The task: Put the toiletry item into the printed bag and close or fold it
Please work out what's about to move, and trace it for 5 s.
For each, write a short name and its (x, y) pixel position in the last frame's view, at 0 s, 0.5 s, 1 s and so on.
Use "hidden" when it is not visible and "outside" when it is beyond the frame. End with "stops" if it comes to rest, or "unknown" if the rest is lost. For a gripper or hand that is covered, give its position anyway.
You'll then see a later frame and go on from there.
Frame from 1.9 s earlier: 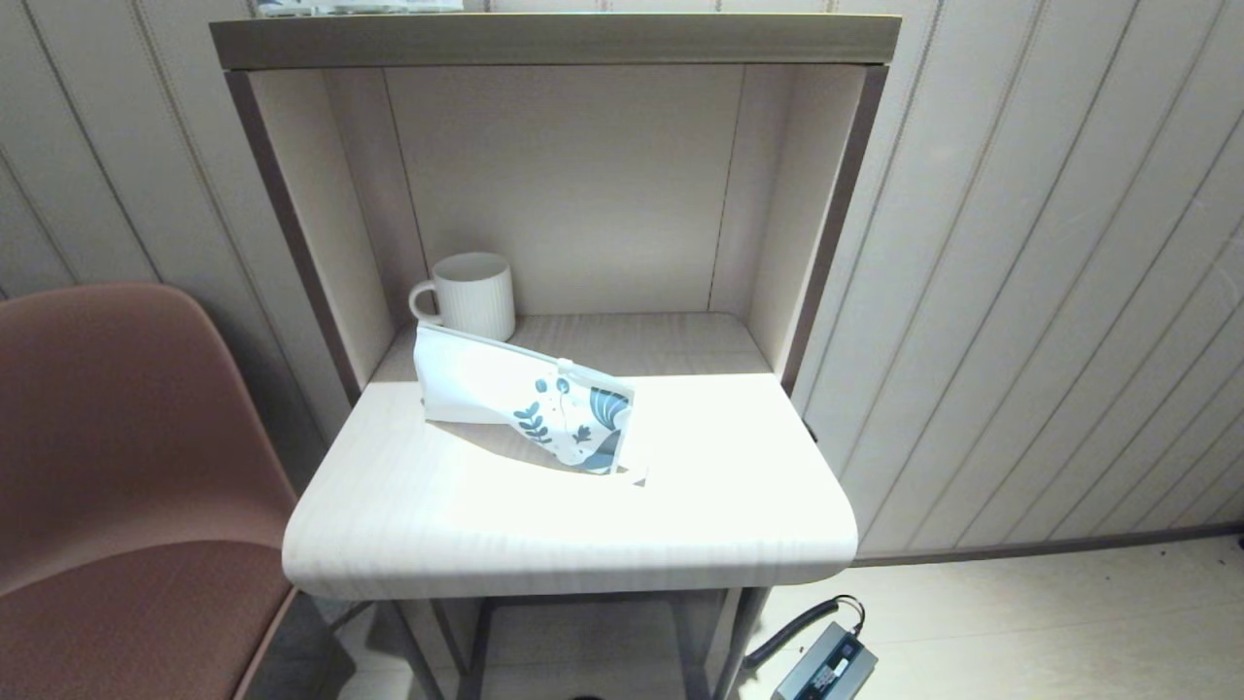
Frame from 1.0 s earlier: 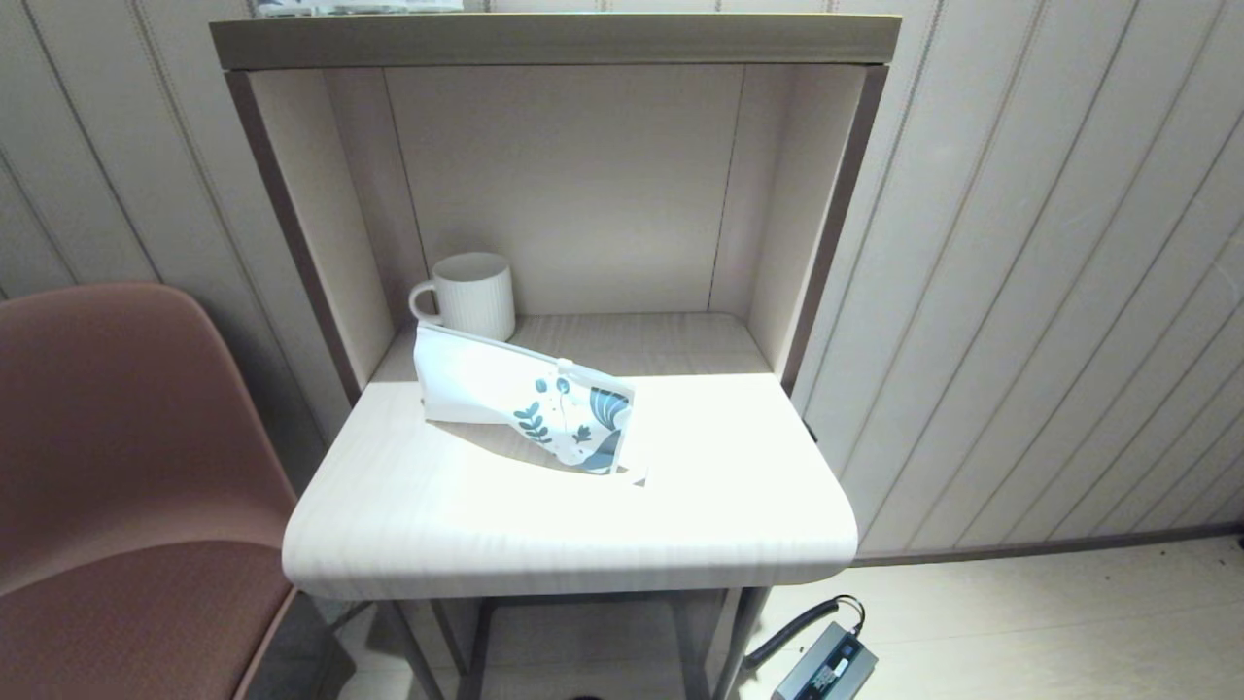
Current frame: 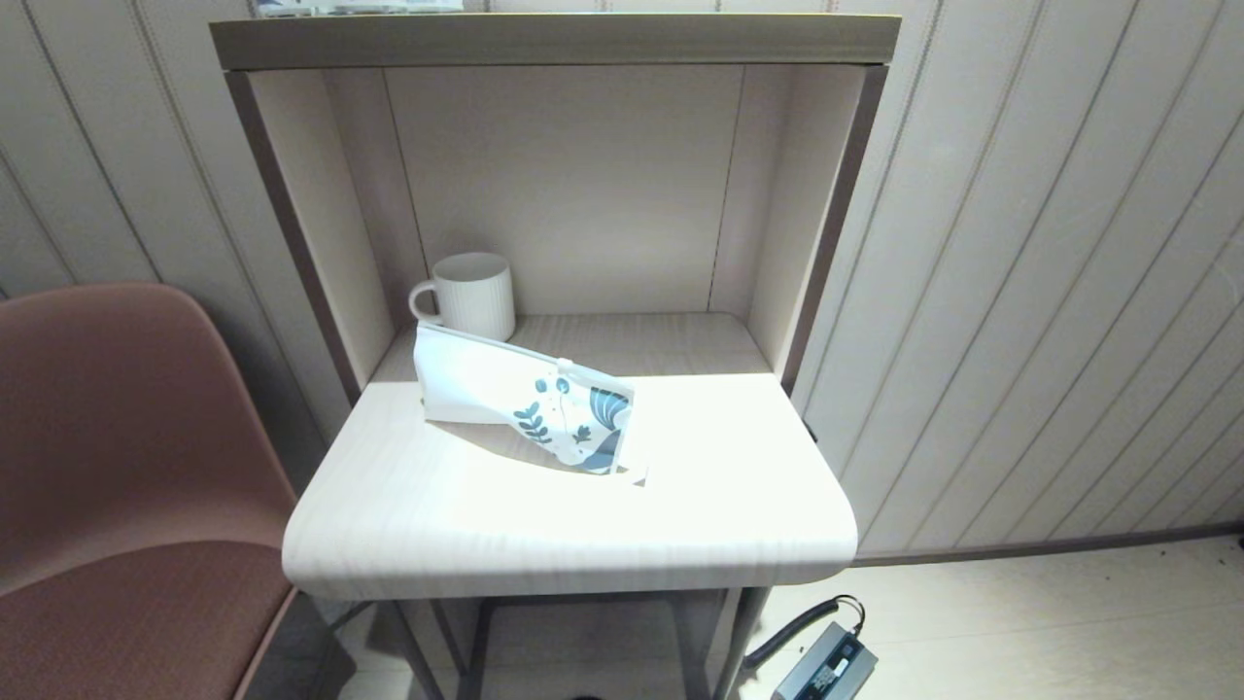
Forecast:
robot's left gripper: outside (90, 503) (196, 405) (245, 396) (301, 390) (338, 398) (347, 401) (348, 405) (356, 403) stops
robot's right gripper: outside outside outside outside (894, 375) (682, 426) (645, 435) (674, 453) (657, 403) (609, 398) (602, 403)

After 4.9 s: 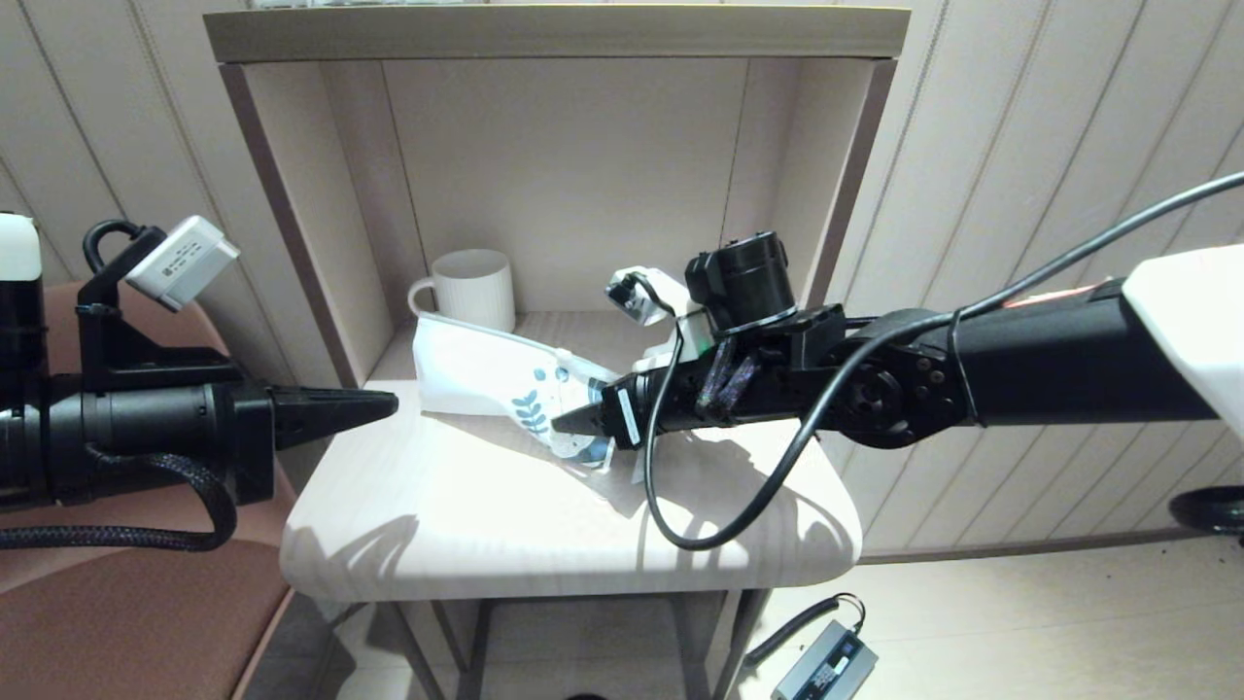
white zip bag with blue leaf print: (519, 387) (519, 378) (569, 390) (615, 405) (562, 441) (557, 459) (556, 454) (555, 448) (553, 447) (539, 458) (515, 487)
robot's left gripper: (360, 406) (361, 409) (375, 343) (468, 291) (585, 281) (593, 330) (616, 330) (631, 360) (634, 364) (633, 364) (627, 380)
robot's right gripper: (603, 403) (595, 405) (680, 408) (752, 421) (717, 444) (698, 457) (699, 456) (701, 450) stops

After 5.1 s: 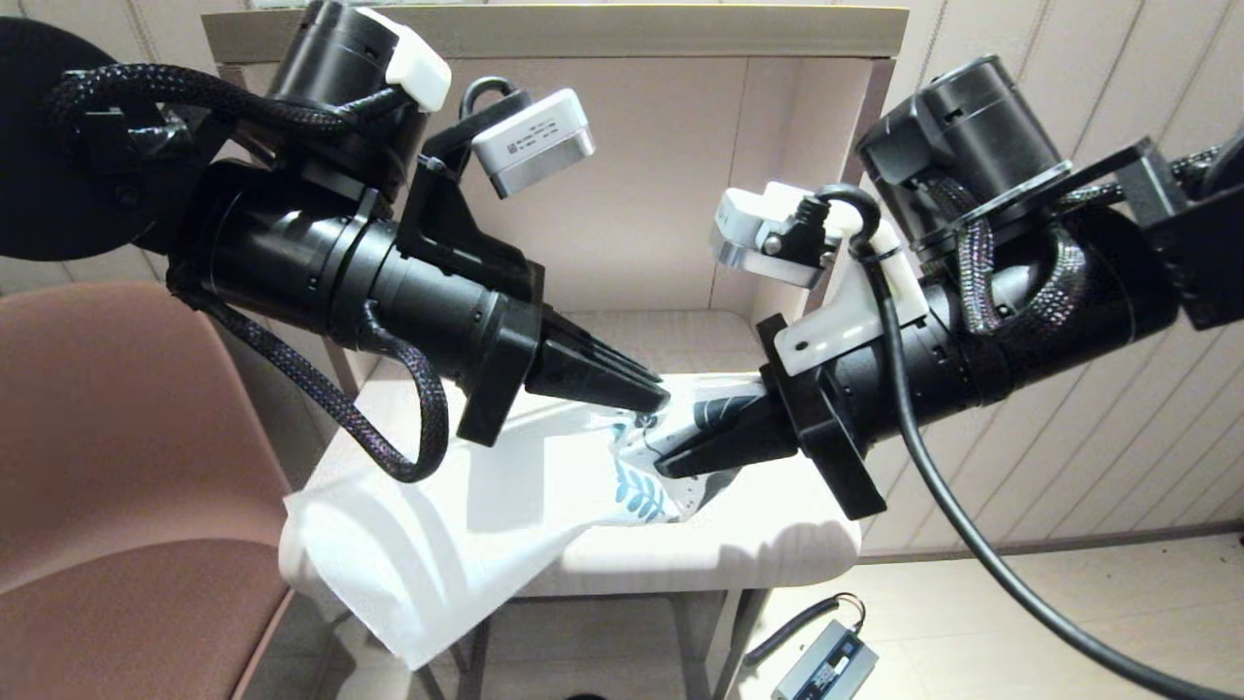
white zip bag with blue leaf print: (511, 492) (533, 489) (566, 478) (592, 466) (612, 459) (626, 454) (636, 450) (646, 448) (654, 442) (651, 448) (643, 456)
robot's left gripper: (626, 383) (613, 385) (580, 380) (517, 399) (474, 400) (435, 411) (405, 422) (408, 421) (409, 430) (365, 453) (363, 449)
robot's right gripper: (702, 444) (719, 453) (737, 449) (756, 439) (774, 436) (792, 430) (813, 426) (810, 428) (809, 429) (811, 433) (799, 432)

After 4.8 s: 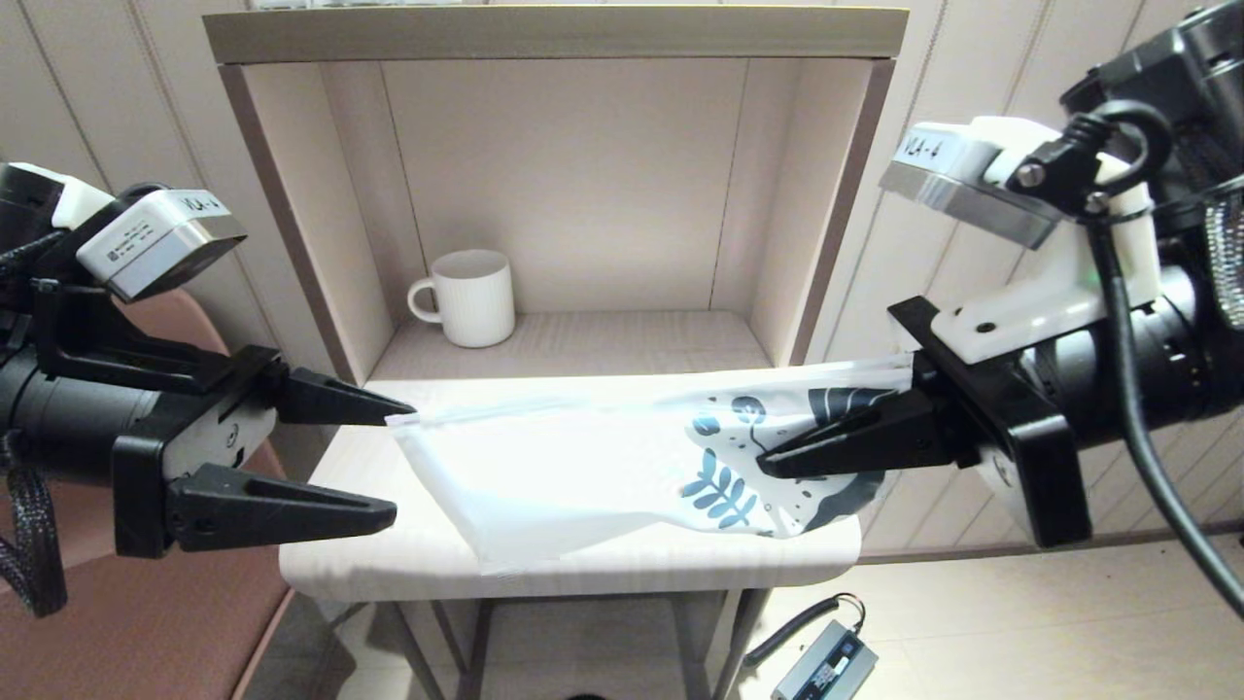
robot's left gripper: (359, 452) (393, 455) (437, 434) (440, 443) (436, 447) (449, 460) (475, 476) (451, 440) (440, 435) (443, 444) (447, 450)
robot's right gripper: (809, 445) (795, 431) (794, 440) (795, 436) (791, 443) (747, 455) (717, 473) (784, 474) (826, 485) (811, 476) (805, 470)

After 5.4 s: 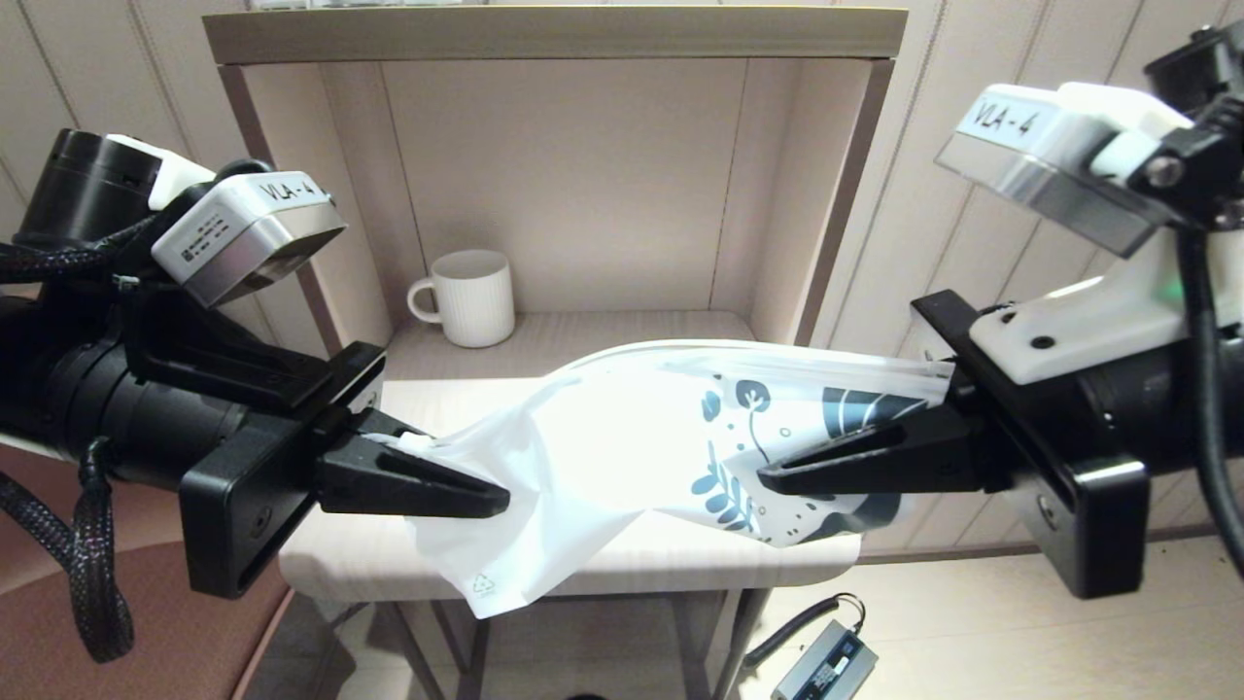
white zip bag with blue leaf print: (661, 455) (660, 471) (680, 506) (661, 542) (611, 493) (536, 412) (483, 375) (495, 377) stops
robot's left gripper: (461, 485) (460, 485) (461, 491) (457, 523) (445, 502) (401, 407) (358, 396) (375, 382) (384, 395) (387, 406) (389, 407)
robot's right gripper: (813, 458) (812, 472) (815, 476) (823, 481) (842, 408) (770, 379) (714, 400) (702, 403) (697, 451) (686, 469) (661, 461)

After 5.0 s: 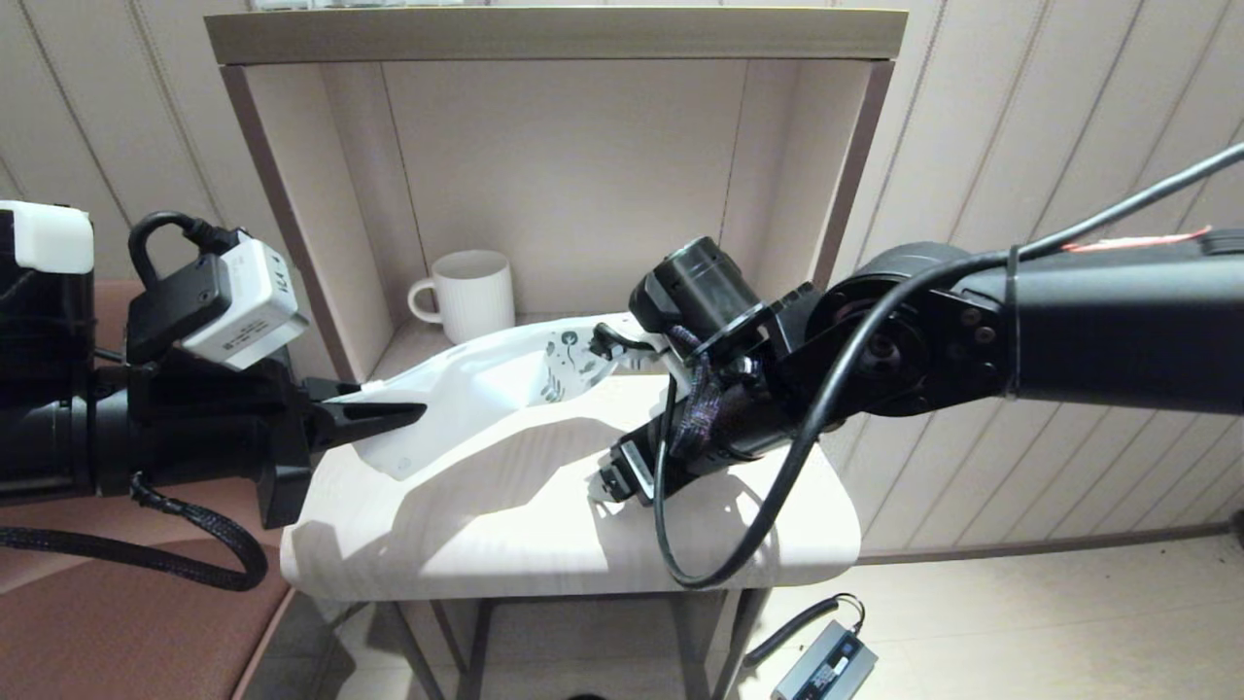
white zip bag with blue leaf print: (492, 385) (494, 389) (494, 389) (501, 394) (548, 416) (574, 429) (587, 436) (581, 432) (584, 432) (601, 436) (622, 434)
small white toiletry tube: hidden hidden hidden hidden hidden hidden (742, 381) (740, 448) (732, 472) (715, 432) (706, 393)
robot's left gripper: (389, 407) (391, 415) (390, 417) (391, 424) (440, 428) (494, 465) (514, 464) (515, 462) (510, 446) (509, 440) (525, 430)
robot's right gripper: (661, 461) (667, 460) (668, 462) (674, 467) (714, 419) (755, 346) (766, 386) (778, 484) (748, 467) (727, 440) (753, 378)

